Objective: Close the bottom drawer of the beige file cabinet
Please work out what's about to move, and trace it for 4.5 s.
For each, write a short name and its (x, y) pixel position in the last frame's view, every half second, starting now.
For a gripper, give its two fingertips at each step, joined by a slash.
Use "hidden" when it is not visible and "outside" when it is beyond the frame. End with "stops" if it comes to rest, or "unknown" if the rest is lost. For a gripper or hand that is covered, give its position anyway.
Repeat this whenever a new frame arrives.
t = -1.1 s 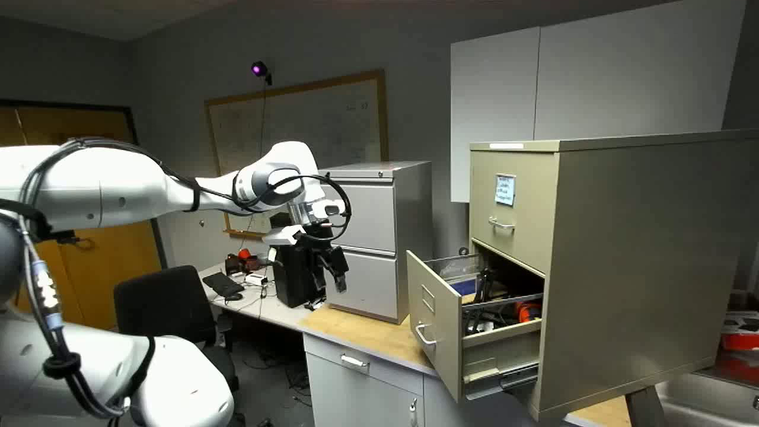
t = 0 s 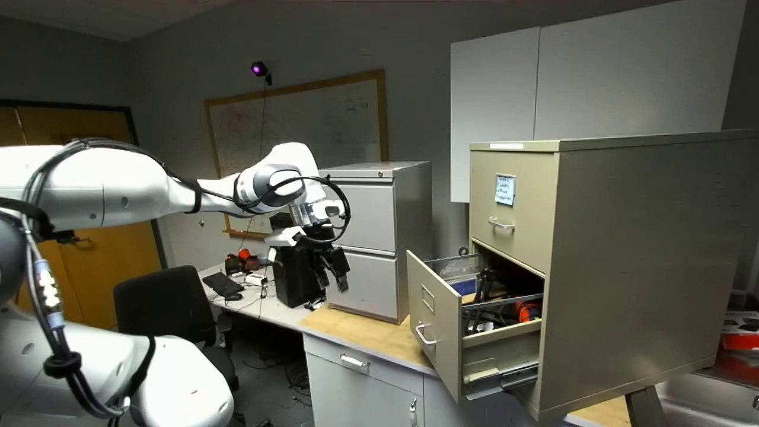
beige file cabinet drawer: (472, 323) (472, 323) (472, 323) (472, 323) (476, 321) (480, 319) (482, 319) (484, 319) (500, 311) (509, 307)
gripper: (345, 290)/(327, 287) (352, 292)/(339, 288) (370, 293)/(365, 292) (389, 285)/(389, 285) (412, 258)/(411, 258) (423, 258)/(423, 258) (422, 272)/(422, 272) (428, 297)/(428, 297) (454, 262)/(454, 262) (474, 250)/(474, 250)

